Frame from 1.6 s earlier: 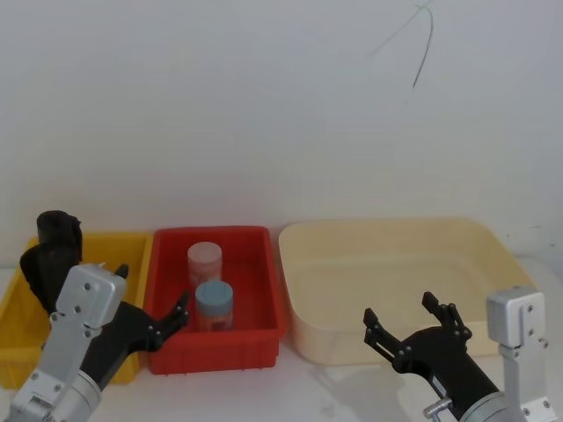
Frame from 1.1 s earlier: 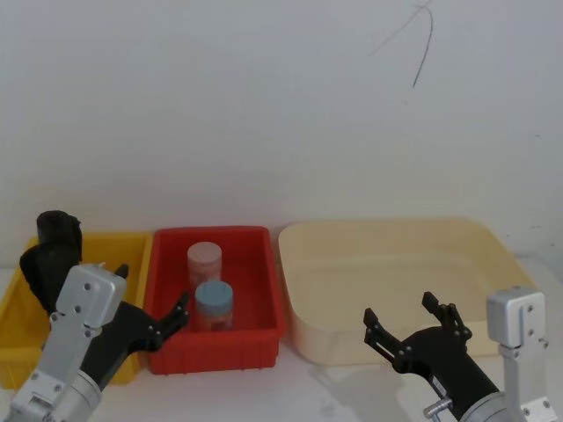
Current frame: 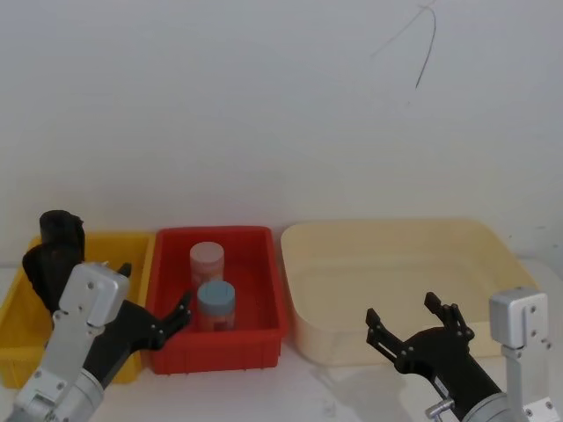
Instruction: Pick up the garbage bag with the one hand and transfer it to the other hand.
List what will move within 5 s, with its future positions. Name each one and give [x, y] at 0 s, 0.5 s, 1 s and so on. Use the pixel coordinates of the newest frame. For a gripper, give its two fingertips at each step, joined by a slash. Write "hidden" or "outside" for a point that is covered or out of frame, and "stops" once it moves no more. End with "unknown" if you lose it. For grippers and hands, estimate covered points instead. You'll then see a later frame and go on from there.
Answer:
robot's left gripper: [141, 267]/[197, 297] [168, 231]/[221, 268] [133, 216]/[190, 254] [51, 258]/[113, 286] [15, 268]/[78, 291] [2, 258]/[65, 278] [1, 249]/[62, 263] [10, 246]/[69, 257] [28, 243]/[83, 253] [48, 243]/[99, 253] [54, 242]/[104, 252]
robot's right gripper: [372, 310]/[429, 293] [355, 285]/[410, 267] [288, 251]/[341, 230] [227, 250]/[279, 227] [200, 249]/[253, 227] [193, 254]/[245, 232] [200, 266]/[251, 243] [209, 272]/[258, 250] [212, 279]/[260, 259] [206, 280]/[253, 260] [188, 285]/[235, 264]

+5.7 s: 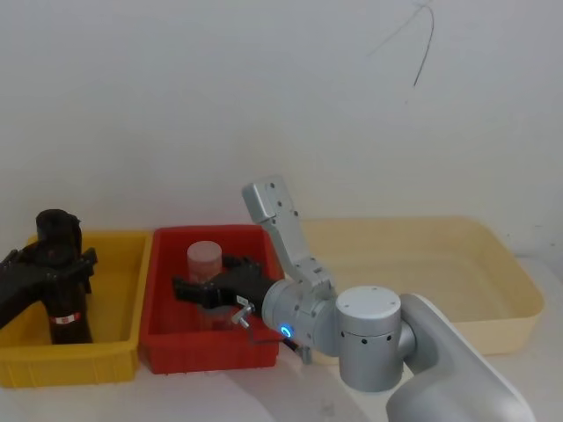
black garbage bag roll: [60, 302] [60, 302] [60, 302] [60, 302] [61, 301] [63, 299] [65, 291] [66, 278] [76, 219] [113, 140] [159, 112]
small jar with blue lid: [215, 310] [215, 310] [215, 310] [215, 310] [215, 310] [216, 310] [217, 303] [218, 292] [233, 239] [282, 180] [329, 187]
robot's left gripper: [55, 242]/[105, 252] [56, 242]/[106, 252] [56, 242]/[105, 252] [56, 242]/[106, 252] [58, 242]/[104, 251] [68, 244]/[95, 249] [68, 244]/[94, 249] [68, 235]/[95, 241] [77, 167]/[105, 175] [113, 78]/[141, 88] [188, 47]/[211, 57]
robot's right gripper: [178, 276]/[226, 255] [184, 284]/[230, 260] [192, 298]/[236, 272] [193, 305]/[236, 279] [200, 302]/[228, 285] [200, 302]/[228, 286] [200, 303]/[228, 286] [201, 296]/[229, 280] [211, 224]/[241, 211] [265, 156]/[297, 145] [346, 161]/[378, 153]

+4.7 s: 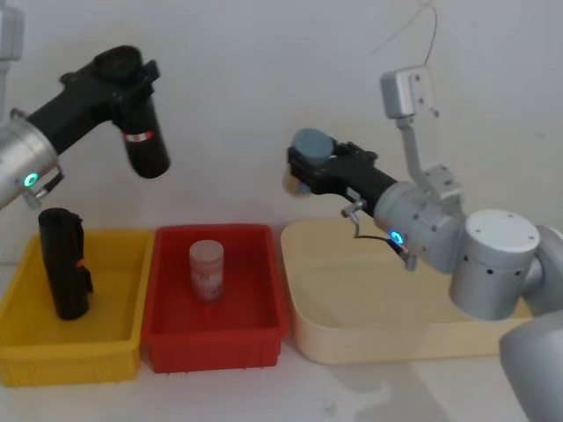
black garbage bag roll: [134, 112] [176, 112] [219, 112] [253, 113] [255, 113] [256, 113] [256, 113] [254, 114] [251, 115] [248, 116] [244, 118]
small jar with blue lid: [308, 162] [342, 204] [377, 245] [405, 279] [404, 280] [404, 280] [404, 280] hidden [404, 280] stops
robot's left gripper: [142, 56]/[167, 67] [220, 52]/[241, 61] [256, 58]/[275, 67] [264, 59]/[283, 69] stops
robot's right gripper: [293, 149]/[326, 139] [379, 181]/[411, 174] [415, 212]/[447, 207] [412, 217]/[460, 211] [391, 214]/[440, 205] [337, 201]/[384, 186] [260, 174]/[308, 152] [227, 142]/[278, 118] [216, 129]/[268, 104] [213, 124]/[259, 101] [219, 119]/[250, 103]

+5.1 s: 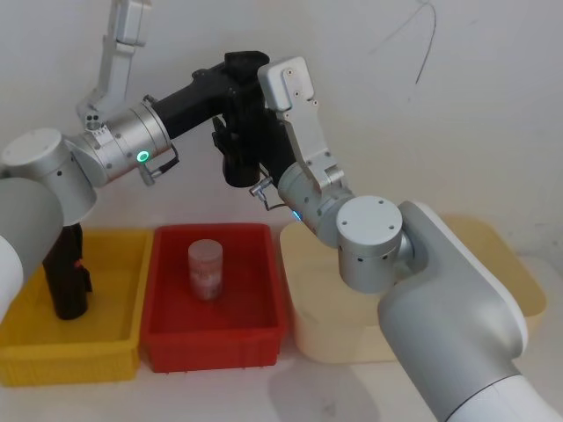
black garbage bag roll: [244, 119] [244, 119] [244, 119] [244, 119] [245, 118] [254, 120] [304, 132] [374, 158] [395, 208] [387, 256] [387, 283]
small jar with blue lid: [404, 280] [404, 280] [404, 280] [404, 280] [404, 280] [404, 280] [404, 280] [404, 282] [409, 289] [419, 306] [425, 314]
robot's right gripper: [219, 118]/[250, 103] [218, 118]/[249, 103] [217, 118]/[249, 103] [217, 118]/[249, 103] [217, 118]/[248, 103] [227, 115]/[258, 99] [282, 112]/[313, 98] [367, 129]/[399, 117] [401, 147]/[455, 128] [415, 152]/[469, 133] [419, 153]/[474, 134]

